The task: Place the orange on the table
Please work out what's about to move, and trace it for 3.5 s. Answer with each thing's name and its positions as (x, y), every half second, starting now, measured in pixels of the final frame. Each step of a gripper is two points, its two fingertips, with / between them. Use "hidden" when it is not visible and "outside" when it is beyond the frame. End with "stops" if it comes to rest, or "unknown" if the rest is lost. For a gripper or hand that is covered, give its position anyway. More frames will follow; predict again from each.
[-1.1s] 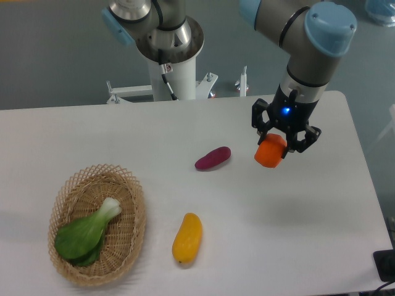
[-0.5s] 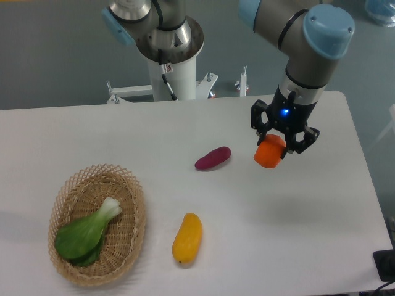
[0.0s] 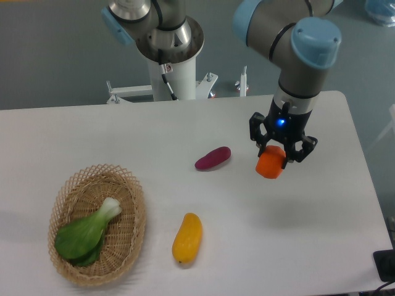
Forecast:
orange toy fruit: (271, 162) (270, 190) (259, 208) (248, 215) (246, 215) (248, 213) stops
gripper: (279, 165)/(264, 157) (284, 197)/(269, 190) (265, 211)/(250, 206) (259, 216)/(242, 211) (256, 217)/(239, 211) (260, 217)/(236, 209) (264, 216)/(233, 207) (284, 213)/(246, 203)

